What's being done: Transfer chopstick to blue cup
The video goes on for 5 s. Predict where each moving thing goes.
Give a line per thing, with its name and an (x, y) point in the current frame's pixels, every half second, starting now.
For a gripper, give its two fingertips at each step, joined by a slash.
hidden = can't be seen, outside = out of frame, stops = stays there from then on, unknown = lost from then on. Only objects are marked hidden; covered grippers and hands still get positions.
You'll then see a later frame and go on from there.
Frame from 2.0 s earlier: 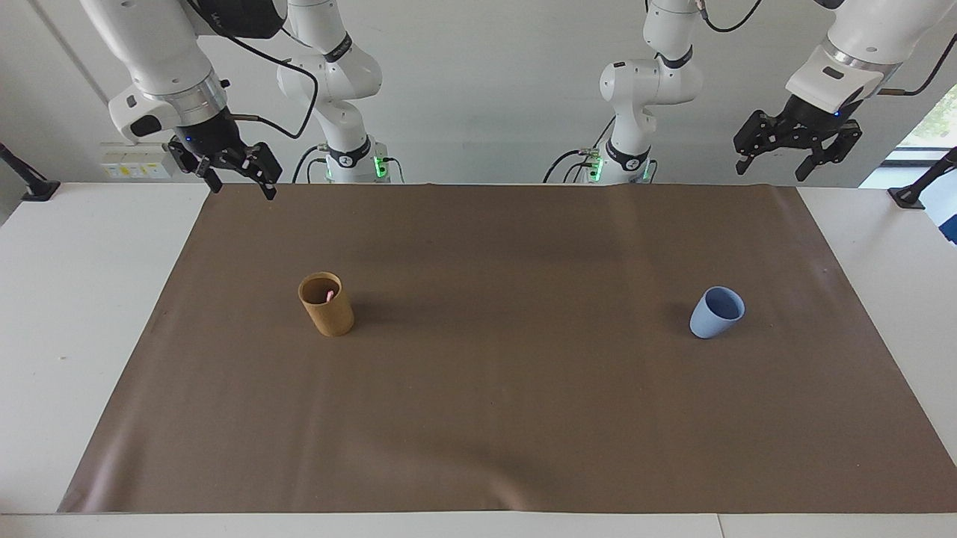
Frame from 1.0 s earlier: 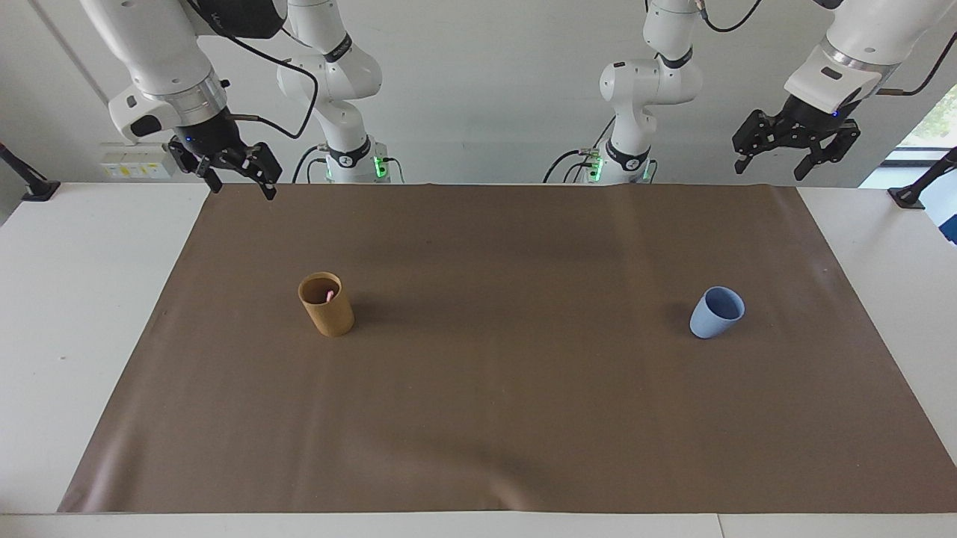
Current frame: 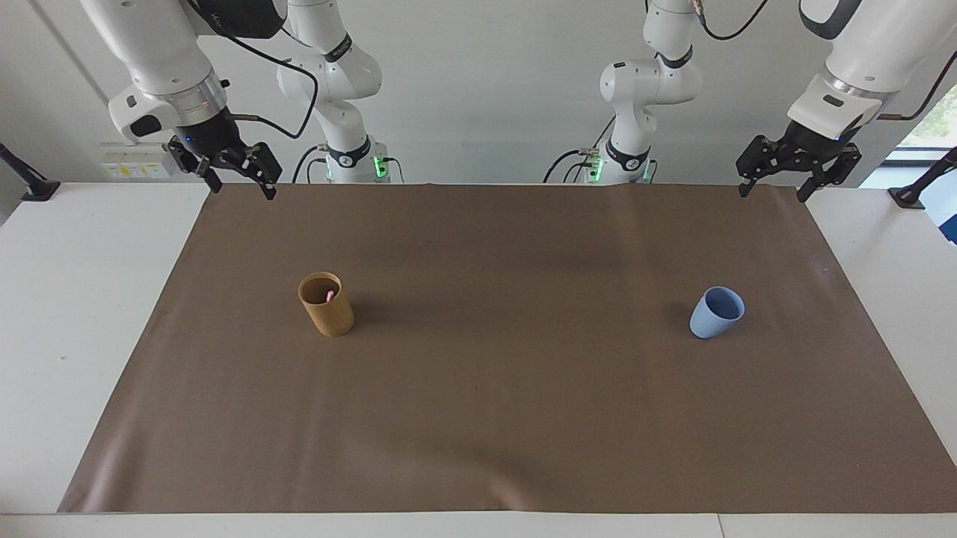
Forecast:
blue cup: (716, 312) (716, 312) (716, 312) (716, 312) (710, 312) (649, 299) (566, 284) (505, 272) stops
robot's left gripper: (746, 194)/(801, 199) (737, 248)/(787, 250) (736, 295)/(778, 296) (727, 317)/(751, 318) (730, 316)/(732, 316) (666, 304)/(668, 304) (559, 283)/(561, 283) (518, 275)/(520, 275) (504, 272)/(534, 276) (552, 250)/(595, 255) (672, 224)/(720, 230)
robot's right gripper: (220, 189)/(270, 196) (220, 189)/(270, 196) (212, 190)/(264, 195) (209, 191)/(262, 194) (212, 191)/(264, 194) (217, 192)/(270, 194) (217, 192)/(270, 194) (217, 192)/(270, 194) (215, 192)/(268, 194) (233, 215)/(287, 213) (276, 274)/(327, 261)

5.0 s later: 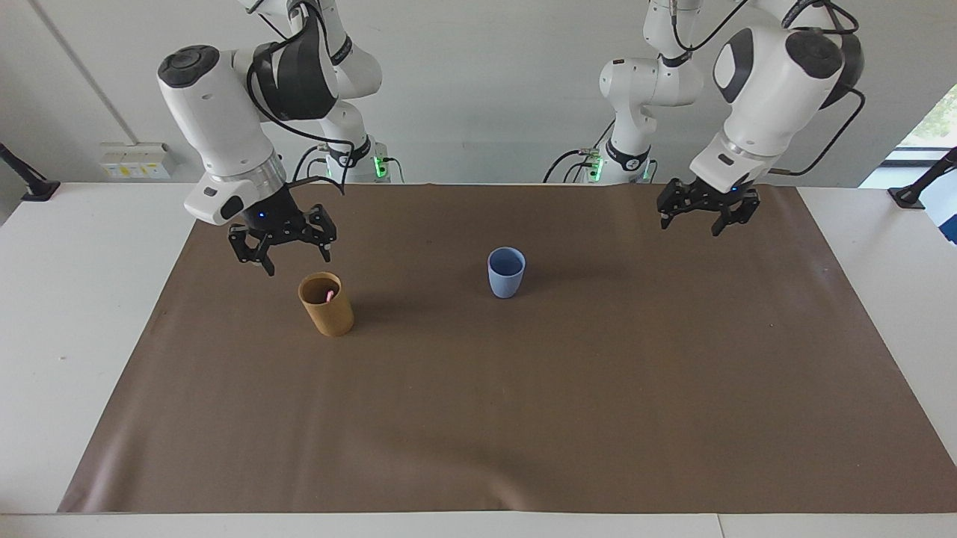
pink chopstick: (329, 305) (329, 305) (329, 305) (329, 305) (330, 302) (321, 275) (352, 242) (423, 235) (498, 240) (502, 250) (504, 276)
robot's left gripper: (671, 224)/(719, 230) (740, 181)/(793, 186) stops
robot's right gripper: (276, 274)/(327, 261) (294, 301)/(342, 283) (306, 311)/(348, 294) (328, 307)/(333, 305) (330, 306)/(334, 304) (318, 275)/(322, 273) (330, 243)/(334, 241) (437, 223)/(441, 222) (500, 237)/(504, 236) (504, 248)/(509, 247) (498, 257)/(525, 250)

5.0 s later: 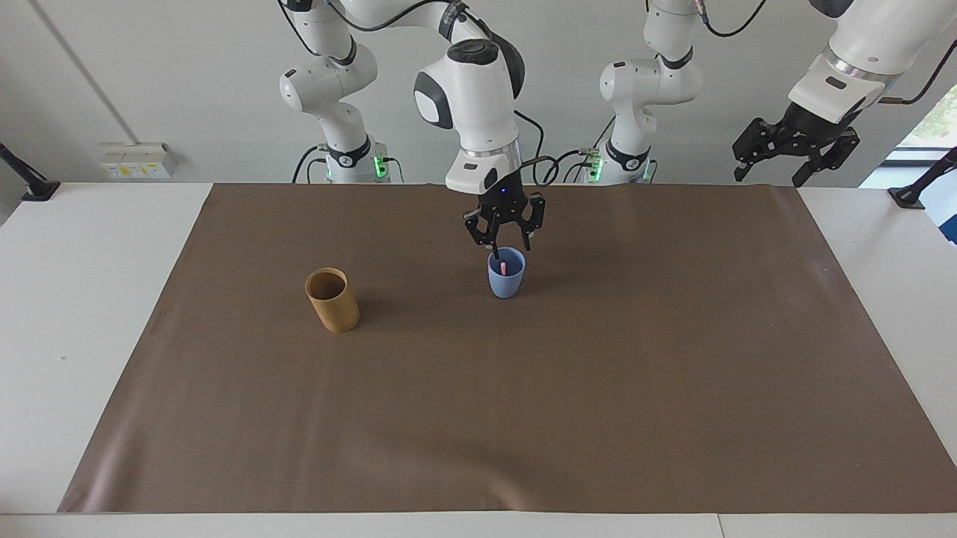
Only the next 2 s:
robot's right gripper: (499, 257)/(524, 250) (447, 267)/(497, 257) (349, 244)/(403, 244) (262, 206)/(316, 211) (218, 186)/(270, 192)

